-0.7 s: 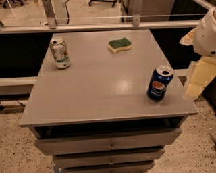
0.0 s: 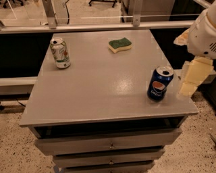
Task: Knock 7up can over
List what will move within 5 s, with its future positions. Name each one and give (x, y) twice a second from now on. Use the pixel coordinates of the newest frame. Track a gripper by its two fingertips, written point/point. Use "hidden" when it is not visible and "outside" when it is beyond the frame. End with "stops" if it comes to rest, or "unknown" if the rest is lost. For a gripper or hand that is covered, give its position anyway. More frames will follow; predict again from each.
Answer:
white and green 7up can: (60, 53) (60, 53) (60, 53) (60, 53) (60, 53) (60, 53) (60, 53) (60, 53) (61, 53) (64, 51) (73, 46)
robot gripper with yellow fingers: (182, 97)/(175, 42) (148, 87)/(143, 40) (121, 78)/(122, 34) (104, 73)/(110, 30) (99, 73)/(107, 31) (80, 69)/(91, 34) (65, 66)/(79, 35) (54, 64)/(69, 37) (52, 60)/(63, 42) (56, 55)/(63, 44) (64, 51)/(70, 41)

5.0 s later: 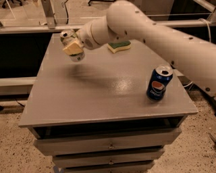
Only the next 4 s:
white and green 7up can: (73, 46) (80, 50) (87, 54) (92, 58) (92, 60) (92, 62) (93, 60) (93, 56) (93, 53)
robot gripper with yellow fingers: (64, 51)/(70, 41) (73, 56)/(78, 46) (82, 62)/(86, 51) (88, 67)/(92, 53) (87, 73)/(92, 51) (86, 79)/(91, 49) (92, 74)/(99, 42) (101, 64)/(110, 33) (110, 54)/(120, 23)

